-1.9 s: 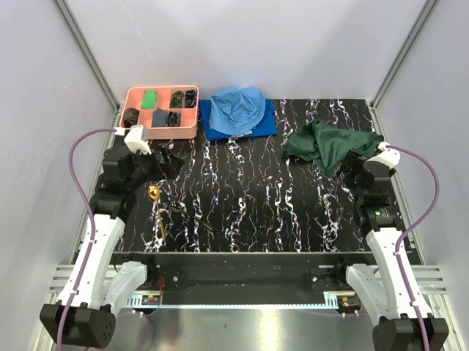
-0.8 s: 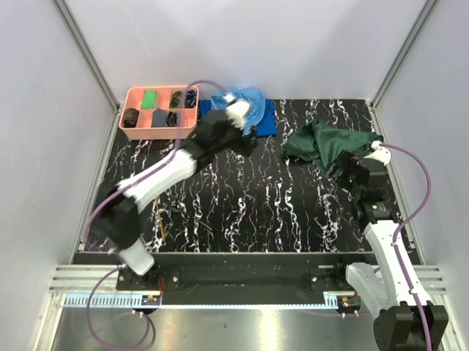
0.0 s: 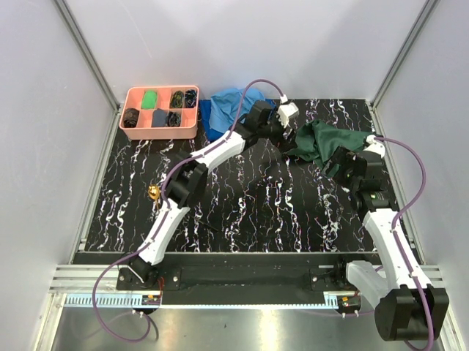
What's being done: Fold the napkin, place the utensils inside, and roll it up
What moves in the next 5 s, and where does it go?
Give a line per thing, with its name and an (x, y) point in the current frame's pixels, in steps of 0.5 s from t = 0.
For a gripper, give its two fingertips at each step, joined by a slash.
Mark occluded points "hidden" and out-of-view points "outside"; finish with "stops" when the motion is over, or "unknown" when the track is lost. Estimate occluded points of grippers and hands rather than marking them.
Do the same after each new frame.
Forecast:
dark green napkin: (331, 145) (331, 145) (332, 145) (332, 145) (320, 160) (306, 170) (309, 169) (312, 169) (312, 169) (298, 172) (289, 176)
robot's left gripper: (285, 130)/(296, 145) (288, 135)/(302, 142) (286, 143)/(299, 147) (293, 157)/(296, 158) (289, 178)/(291, 179) (265, 195)/(279, 199) (209, 192)/(226, 191) (203, 188)/(220, 186) (197, 187)/(214, 184) (198, 172)/(215, 170) (197, 154)/(215, 151)
robot's right gripper: (325, 164)/(346, 174) (322, 162)/(343, 172) (320, 162)/(341, 171) (320, 162)/(341, 171) (314, 167)/(334, 176) (291, 186)/(309, 192) (270, 207)/(286, 207) (269, 207)/(278, 205) (272, 205)/(272, 205) (259, 176)/(259, 176) (302, 126)/(302, 126)

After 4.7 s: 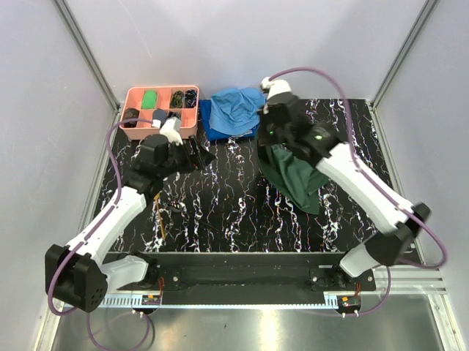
dark green napkin: (292, 174) (287, 177) (282, 181) (280, 178) (267, 166) (270, 186) (269, 186) (269, 186) (269, 186) (265, 184) (268, 164)
robot's left gripper: (196, 159)/(214, 156) (222, 170)/(240, 170) (245, 200)/(262, 202) (261, 193)/(261, 193) (264, 147)/(265, 148) (239, 194)/(255, 200) (235, 217)/(249, 221) (239, 222)/(251, 226) (240, 223)/(250, 227) (242, 223)/(242, 223) (203, 148)/(203, 148)
robot's right gripper: (259, 132)/(259, 132) (315, 150)/(315, 150) (307, 153)/(307, 153) (306, 153)/(306, 153) (316, 149)/(316, 149) (316, 170)/(316, 170) (314, 170)/(314, 170) (314, 169)/(314, 169) (315, 170)/(315, 170) (316, 171)/(316, 171) (338, 129)/(338, 129)

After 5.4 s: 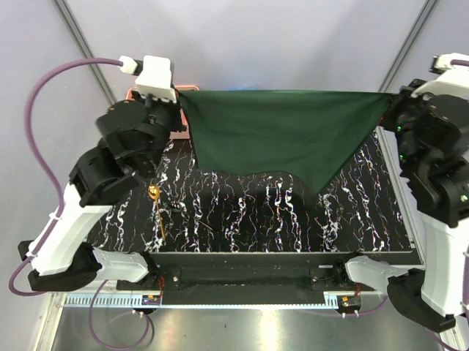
dark green napkin: (280, 132) (276, 141) (282, 130) (288, 136) (287, 172) (315, 184) (324, 174) (323, 174) (313, 170) (309, 168) (309, 168)
robot's left gripper: (176, 92)/(176, 92) (200, 78)/(200, 78) (195, 76)/(195, 76) (183, 78)/(183, 78) (231, 92)/(231, 92) (231, 105)/(245, 111) (234, 116)/(254, 122) (205, 137)/(228, 144) (197, 153)/(220, 161) stops
robot's right gripper: (393, 94)/(393, 94) (370, 100)/(370, 100) (389, 107)/(389, 107) (410, 116)/(410, 116) (383, 130)/(383, 130) (371, 127)/(371, 127) (335, 128)/(353, 135) (299, 173)/(317, 182) (270, 159)/(288, 167) (294, 152)/(312, 163) (343, 194)/(354, 209)

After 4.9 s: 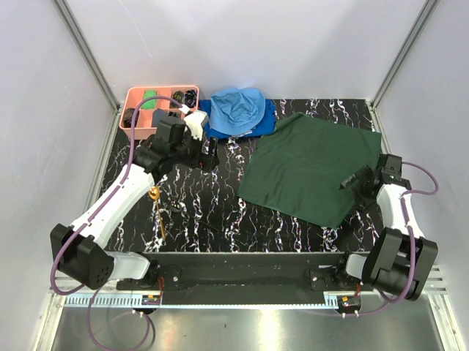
dark green napkin: (309, 168) (309, 168) (308, 167) (303, 162) stops
robot's right gripper: (340, 188)/(352, 205) (344, 203)/(350, 212) (346, 203)/(346, 203) (329, 172)/(342, 182) (320, 191)/(325, 197) (307, 193)/(311, 197) (307, 193)/(312, 198) (308, 197)/(313, 201) (309, 197)/(311, 199) (314, 199)/(314, 199) (338, 193)/(338, 193)

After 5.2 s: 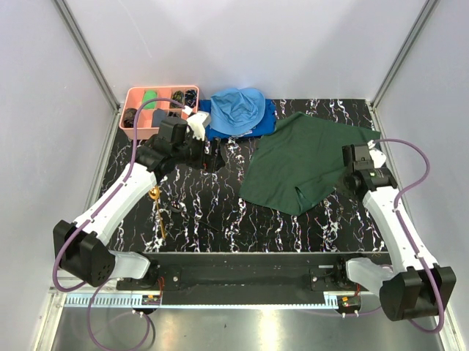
dark green napkin: (303, 162) (303, 162) (303, 162) (303, 162) (303, 162) (306, 165) (306, 167) (305, 165) (309, 171) stops
robot's left gripper: (203, 156)/(224, 163) (203, 156)/(224, 163) (203, 156)/(224, 163) (203, 156)/(224, 163) (203, 156)/(224, 163) (203, 156)/(225, 163) (205, 157)/(226, 164) (207, 159)/(227, 165) (210, 160)/(230, 167) stops
robot's right gripper: (341, 191)/(341, 191) (318, 194)/(322, 197) (312, 198)/(317, 201) (311, 199)/(315, 202) (313, 200)/(313, 200) (324, 198)/(324, 198) (332, 201)/(332, 201) (357, 180)/(357, 180) (375, 184)/(375, 184) (321, 208)/(337, 222) (322, 221)/(331, 231)

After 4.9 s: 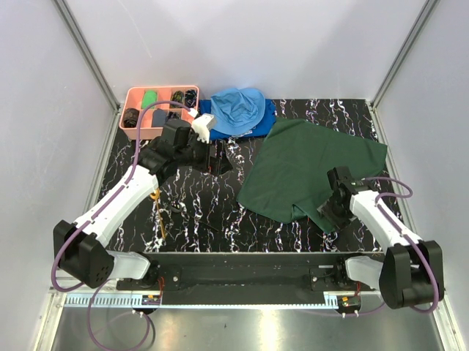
dark green napkin: (309, 172) (309, 172) (309, 172) (309, 171) (308, 170) (308, 169) (309, 168) (313, 175) (315, 182) (317, 187) (312, 175)
robot's left gripper: (212, 160)/(232, 167) (212, 160)/(232, 167) (212, 160)/(232, 167) (212, 160)/(232, 167) (212, 160)/(232, 167) (213, 160)/(232, 167) (214, 160)/(233, 167) (214, 158)/(233, 166) (214, 158)/(233, 166) (217, 163)/(236, 170) (217, 170)/(237, 174)
robot's right gripper: (322, 218)/(331, 229) (326, 228)/(333, 235) (328, 224)/(334, 232) (322, 216)/(324, 219) (323, 215)/(323, 215) (344, 188)/(344, 188) (366, 187)/(366, 187) (383, 195)/(383, 195) (376, 193)/(376, 193) (329, 163)/(329, 163) (294, 136)/(294, 136)

